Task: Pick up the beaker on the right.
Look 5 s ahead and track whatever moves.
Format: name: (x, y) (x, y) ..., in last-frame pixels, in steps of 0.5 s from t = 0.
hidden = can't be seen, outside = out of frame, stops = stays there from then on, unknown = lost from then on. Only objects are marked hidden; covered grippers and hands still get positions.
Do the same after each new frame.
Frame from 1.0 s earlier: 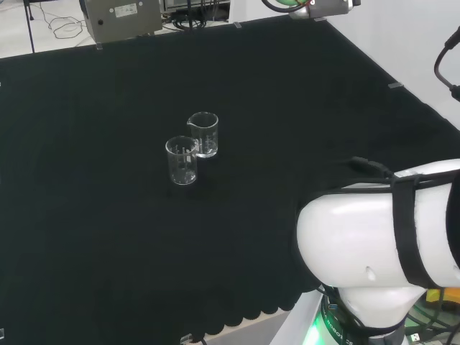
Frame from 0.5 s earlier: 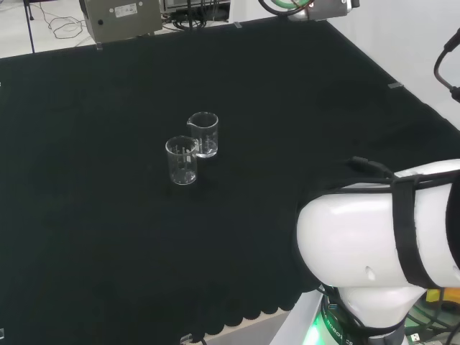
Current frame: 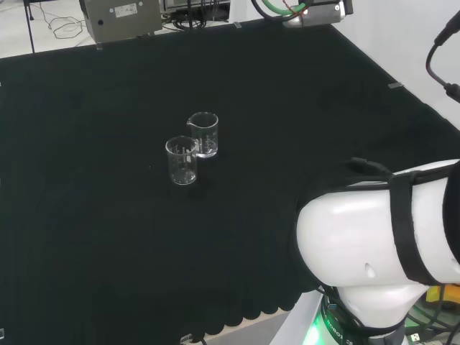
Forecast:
robot's hand: outside outside (238, 8) (235, 35) (235, 48) (241, 44) (229, 91) (224, 112) (219, 117) (215, 123) (208, 126)

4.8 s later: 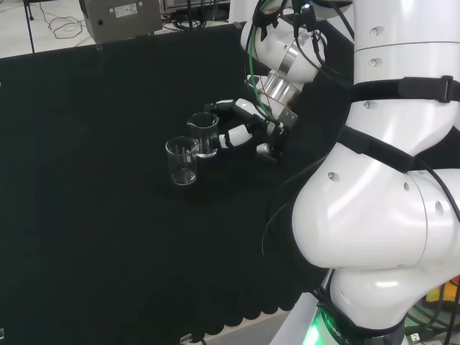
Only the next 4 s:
clear glass beaker: (203, 134) (203, 134) (203, 134) (203, 134) (203, 134) (204, 131) (208, 123) (219, 117) (231, 111)
robot's hand: (211, 127) (204, 127) (202, 128) (194, 124) (193, 123) (198, 131) (198, 118) (208, 110) (223, 105)

